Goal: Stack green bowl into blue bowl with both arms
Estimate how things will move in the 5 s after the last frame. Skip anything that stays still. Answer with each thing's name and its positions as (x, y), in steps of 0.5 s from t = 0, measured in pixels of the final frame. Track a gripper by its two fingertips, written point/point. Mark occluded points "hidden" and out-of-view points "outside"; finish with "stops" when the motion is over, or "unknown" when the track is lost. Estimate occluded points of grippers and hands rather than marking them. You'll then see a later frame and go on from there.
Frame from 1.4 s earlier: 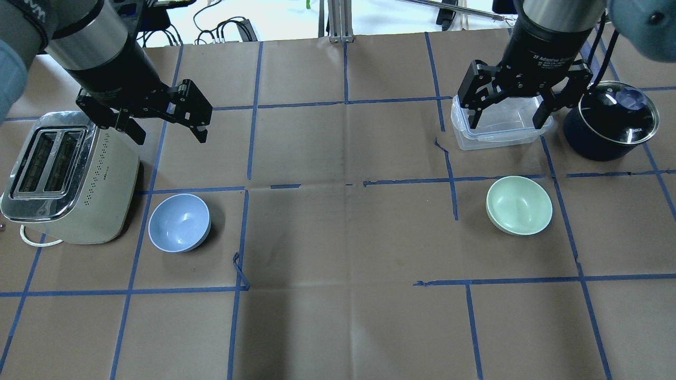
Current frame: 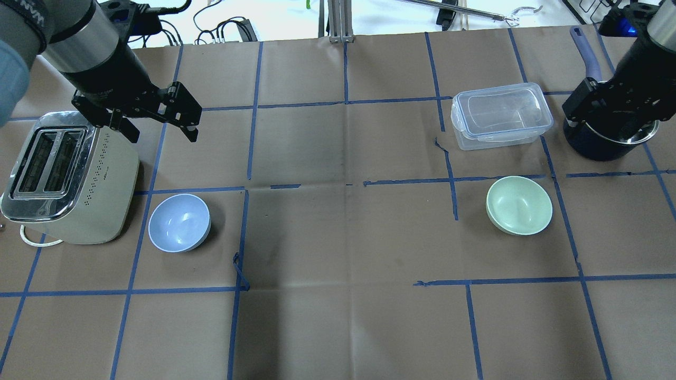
blue bowl: (179, 223) (179, 223) (179, 223) (179, 223) (179, 223) (205, 205) (236, 184) (318, 171) (338, 177) stops
green bowl: (519, 205) (519, 205) (519, 205) (519, 206) (520, 208) (528, 184) (537, 156) (551, 140) (552, 139) (551, 140) (547, 139)
robot's left gripper: (140, 139)/(194, 138) (157, 168)/(204, 166) (181, 205)/(221, 204) (192, 222)/(227, 221) (202, 225)/(219, 225) (211, 214)/(213, 214) (267, 184)/(269, 185) (346, 174)/(348, 175) (362, 183)/(364, 183) (353, 177)/(363, 181) (301, 149)/(344, 160)
robot's right gripper: (567, 135)/(620, 136) (560, 176)/(606, 176) (536, 201)/(577, 200) (534, 208)/(563, 208) (545, 207)/(548, 207) (553, 185)/(554, 185) (570, 150)/(572, 150) (586, 138)/(588, 138) (587, 138)/(589, 138) (585, 139)/(588, 139) (580, 138)/(583, 138)

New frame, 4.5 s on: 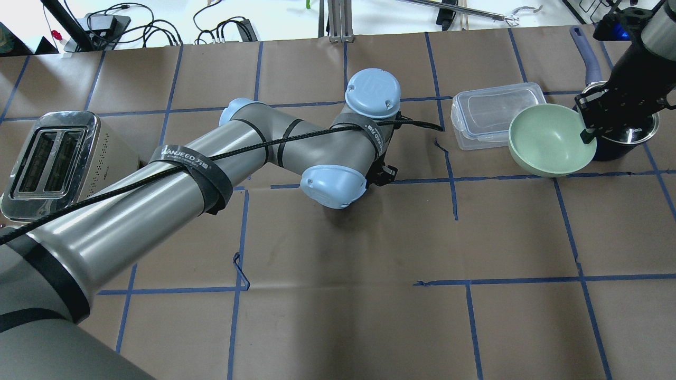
green bowl: (551, 140) (548, 139) (503, 133) (425, 133) (379, 141) (345, 148) (339, 158) (340, 170) stops
robot's left gripper: (355, 178)/(362, 181) (306, 151)/(349, 162) (231, 135)/(282, 140) (182, 133)/(235, 134) (173, 133)/(226, 136) (168, 132)/(222, 134) (162, 134)/(217, 133) stops
robot's right gripper: (586, 139)/(588, 139) (581, 138)/(584, 138) (539, 136)/(541, 136) (459, 139)/(461, 139) (393, 148)/(395, 148) (377, 157)/(379, 158) (369, 166)/(370, 166) (364, 170)/(371, 172) (360, 138)/(397, 147) (424, 128)/(476, 131) (469, 144)/(528, 147)

